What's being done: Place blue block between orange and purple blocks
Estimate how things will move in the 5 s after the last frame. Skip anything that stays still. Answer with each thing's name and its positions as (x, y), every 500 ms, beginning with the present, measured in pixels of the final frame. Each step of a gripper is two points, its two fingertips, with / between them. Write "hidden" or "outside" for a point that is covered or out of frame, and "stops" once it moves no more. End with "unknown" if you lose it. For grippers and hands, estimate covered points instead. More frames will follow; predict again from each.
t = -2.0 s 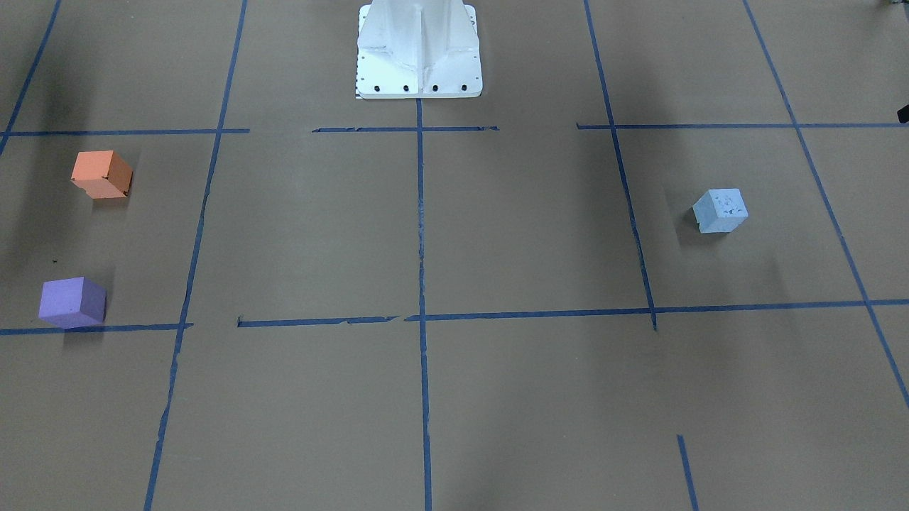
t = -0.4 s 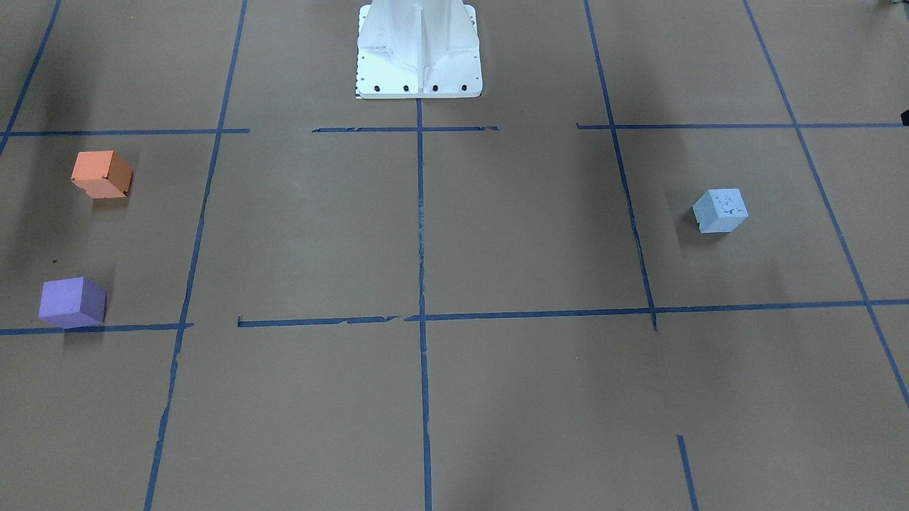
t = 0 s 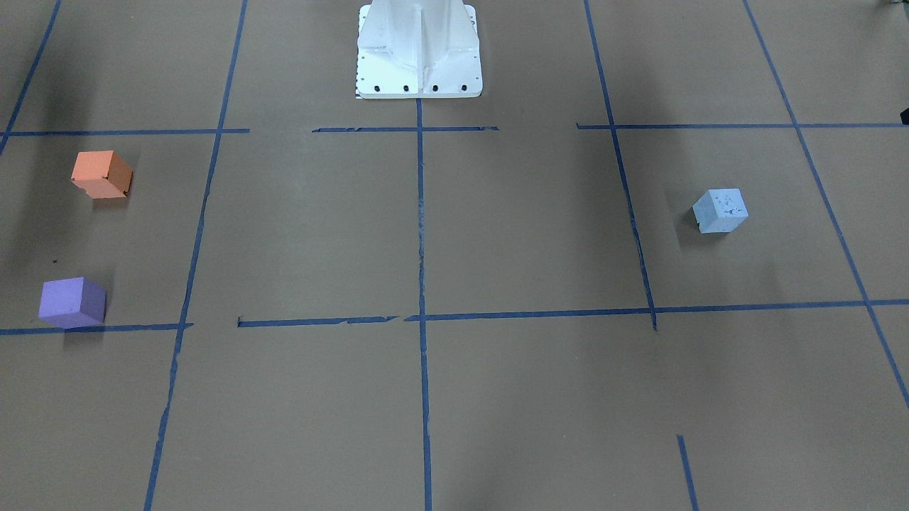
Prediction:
light blue block: (720, 210) (720, 210) (720, 210) (720, 210) (720, 210) (722, 209) (723, 209) (722, 209) (718, 209) (659, 209) (599, 210)
robot's left gripper: outside/(904, 120) outside/(872, 125) (835, 160)/(789, 158) (767, 201)/(722, 203) (745, 210)/(700, 214) (751, 213)/(706, 217) (751, 211)/(705, 215) (750, 208)/(705, 209) (736, 207)/(692, 199) (727, 212)/(695, 206) (690, 226)/(660, 221)

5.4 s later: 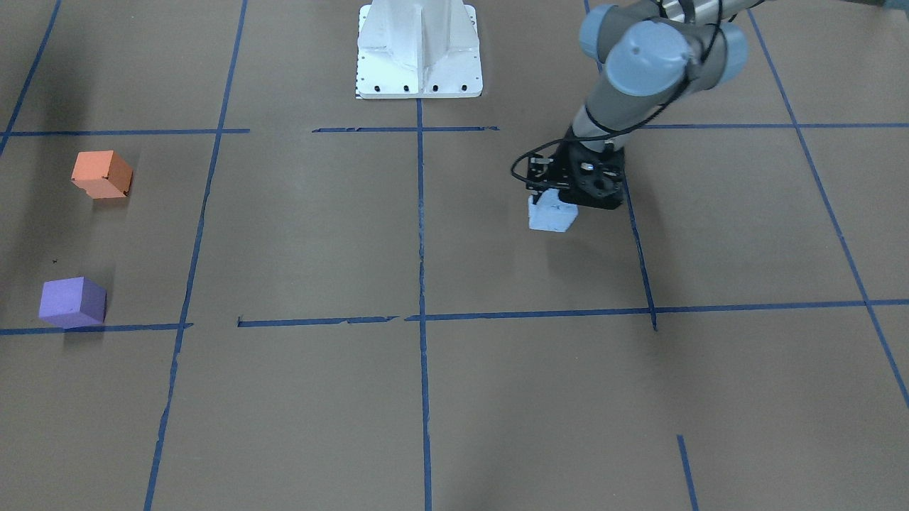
light blue block: (552, 210) (506, 215) (460, 219) (422, 223) stops
robot's left gripper: (572, 208)/(542, 204) (470, 206)/(440, 204) (442, 217)/(413, 216) (436, 223)/(407, 222) (440, 227)/(403, 226) (440, 226)/(390, 222) (506, 224)/(452, 220) (613, 207)/(559, 199) (690, 178)/(636, 171) (708, 167)/(655, 160) (707, 166)/(654, 160)
robot's right gripper: outside outside outside outside outside outside (67, 174)/(12, 186) (239, 186)/(188, 193) (377, 194)/(324, 193) (436, 214)/(385, 209) (440, 223)/(390, 219)

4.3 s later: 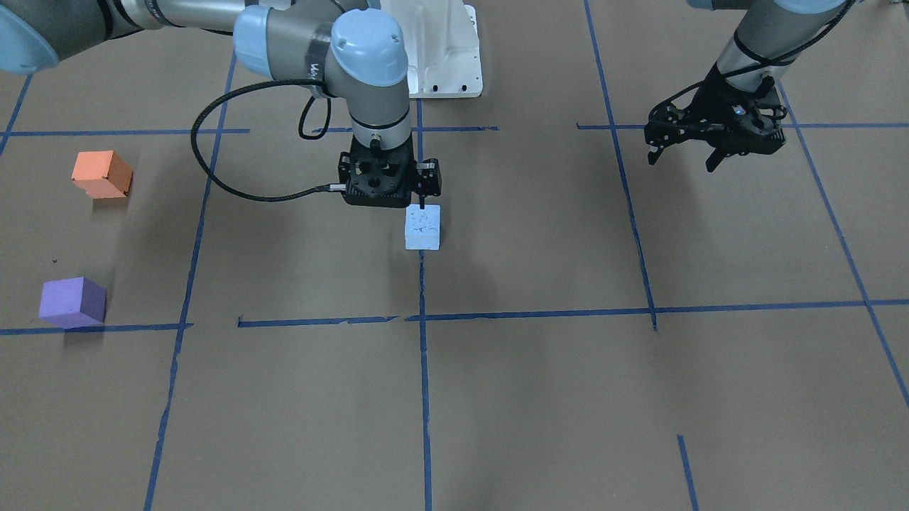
light blue block: (422, 227) (422, 227) (422, 227) (422, 227) (422, 227) (363, 234) (283, 242) (200, 243) (113, 233) (73, 229) (81, 230)
robot's right gripper: (418, 207)/(366, 203) (440, 220)/(389, 215) (445, 225)/(395, 223) (448, 230)/(400, 231) (445, 234)/(400, 236) (432, 234)/(401, 235) (340, 244)/(306, 245) (188, 254)/(152, 253) (103, 235)/(69, 235) (93, 236)/(59, 235) (109, 235)/(75, 235)

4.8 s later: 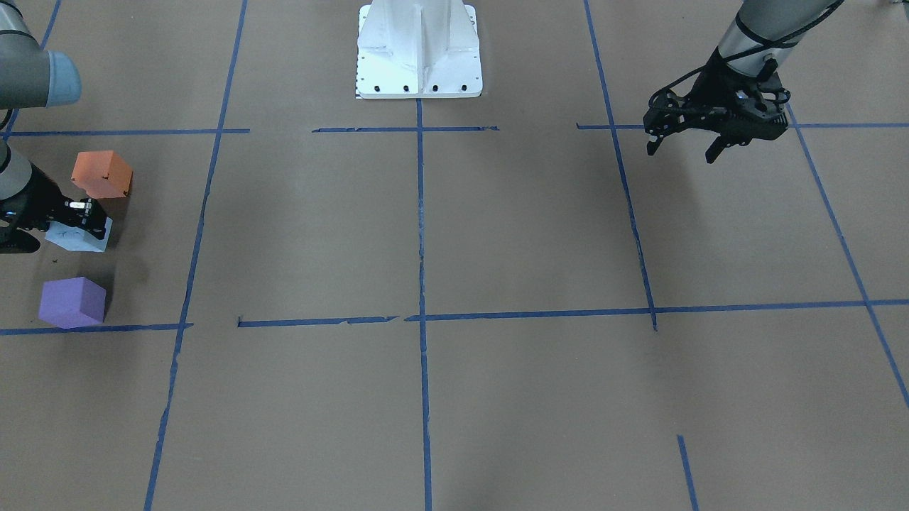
robot's left gripper: (706, 160)/(652, 153) (706, 160)/(652, 153) (706, 160)/(652, 153) (706, 160)/(652, 153) (705, 160)/(651, 153) (706, 160)/(652, 153) (728, 162)/(673, 154) (832, 170)/(773, 156) outside/(895, 149) outside outside/(907, 136)
robot's right gripper: (104, 235)/(70, 235) (112, 235)/(78, 236) (114, 236)/(80, 238) (114, 240)/(80, 242) (117, 240)/(69, 242) (116, 235)/(61, 238) (50, 212)/outside outside outside outside outside

